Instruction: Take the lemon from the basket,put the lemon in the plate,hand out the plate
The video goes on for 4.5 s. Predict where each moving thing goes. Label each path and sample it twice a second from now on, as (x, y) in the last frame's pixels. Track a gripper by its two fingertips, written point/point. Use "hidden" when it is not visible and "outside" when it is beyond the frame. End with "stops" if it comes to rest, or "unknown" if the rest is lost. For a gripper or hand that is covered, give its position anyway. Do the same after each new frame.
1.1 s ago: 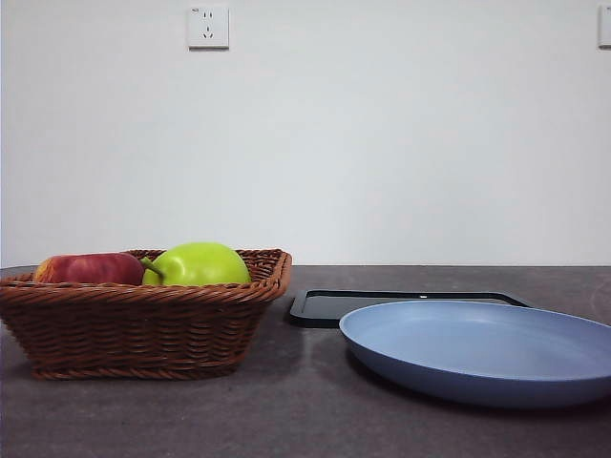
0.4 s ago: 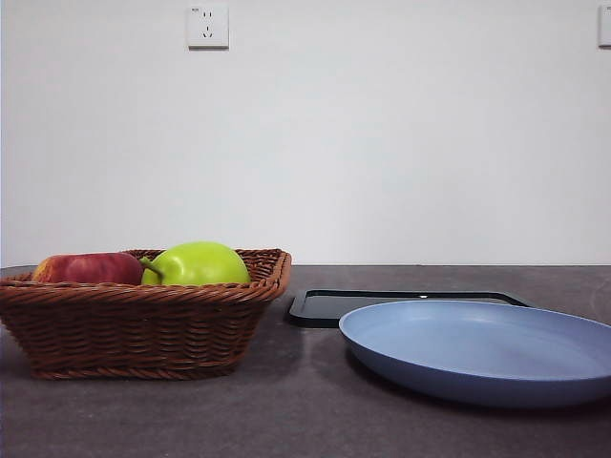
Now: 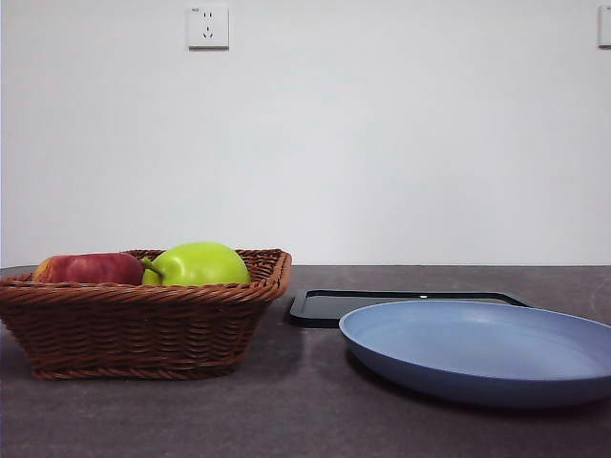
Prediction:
blue plate: (491, 352) (491, 349) (518, 217) (522, 200) (523, 197) (473, 215) (437, 224) (441, 232) (451, 254) (456, 290)
yellow-green lemon: hidden hidden hidden hidden hidden (226, 4) (381, 132) (411, 194) (424, 221) (426, 271)
left gripper: outside outside (102, 106)/(158, 58) (162, 236)/(221, 227) (166, 298)/(219, 294) (198, 9)/(248, 3) (348, 140)/(423, 135) (362, 180)/(442, 172) (348, 104)/(423, 71) outside
right gripper: outside outside outside outside outside (581, 210)/(599, 231) (547, 218)/(565, 237) (552, 224)/(569, 243) (559, 245)/(574, 263) (554, 285)/(565, 295)

